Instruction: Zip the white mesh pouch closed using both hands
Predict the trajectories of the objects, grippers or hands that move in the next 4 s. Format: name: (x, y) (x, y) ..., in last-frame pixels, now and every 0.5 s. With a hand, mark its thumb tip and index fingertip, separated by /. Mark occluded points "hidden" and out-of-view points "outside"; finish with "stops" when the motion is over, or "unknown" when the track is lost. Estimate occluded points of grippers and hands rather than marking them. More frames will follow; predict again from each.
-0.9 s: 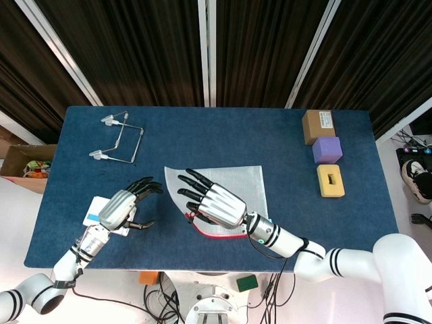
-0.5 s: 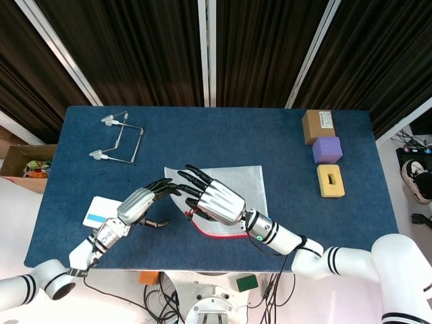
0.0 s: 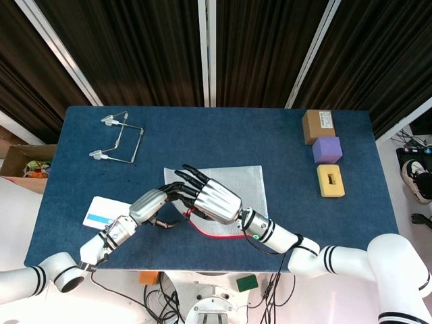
white mesh pouch with red zipper: (219, 199) (219, 199) (218, 199) (215, 197) (211, 195) (208, 192) (207, 190) (207, 191) (205, 195)
left robot hand: (180, 221)/(192, 202) (184, 219)/(190, 206) (181, 217)/(183, 210) (176, 209)/(176, 203) (168, 197)/(167, 191) (159, 192)/(156, 185) (155, 192)/(153, 185) (157, 195)/(157, 189) (156, 206)/(158, 182)
right robot hand: (190, 211)/(175, 185) (190, 211)/(175, 185) (190, 212)/(176, 185) (190, 212)/(178, 189) (197, 212)/(186, 191) (228, 220)/(220, 197) (259, 226)/(255, 202) (267, 230)/(263, 203) (275, 230)/(259, 198)

